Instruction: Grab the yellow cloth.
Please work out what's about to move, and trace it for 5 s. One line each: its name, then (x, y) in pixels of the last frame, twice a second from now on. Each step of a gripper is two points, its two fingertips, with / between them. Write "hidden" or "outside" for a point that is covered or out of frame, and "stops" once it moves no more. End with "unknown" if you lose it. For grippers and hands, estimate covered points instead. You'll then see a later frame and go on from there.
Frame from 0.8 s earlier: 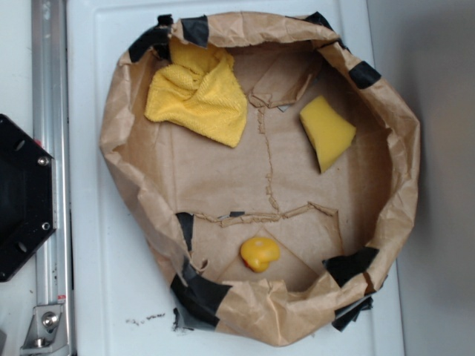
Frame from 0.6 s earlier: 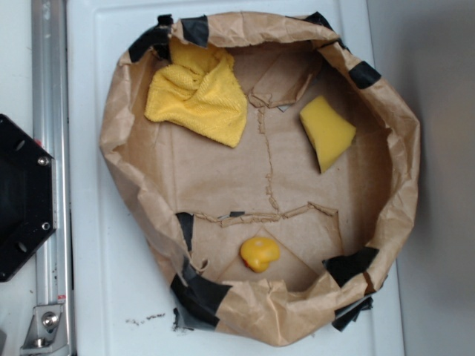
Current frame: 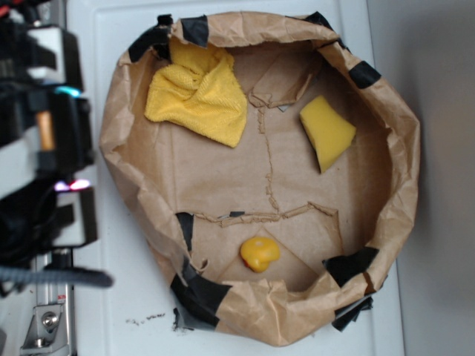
yellow rubber duck: (259, 254) (259, 254) (259, 254) (255, 251) (266, 260) (268, 261) (270, 262) stops
black robot gripper: (68, 65)/(83, 208) (200, 60)/(187, 192) (244, 83)/(233, 206) (265, 102)/(248, 215) (219, 78)/(209, 200) (213, 68)/(200, 183) (206, 58)/(191, 165) (200, 48)/(181, 147) (198, 49)/(181, 149) (194, 48)/(180, 157) (190, 46)/(180, 163)

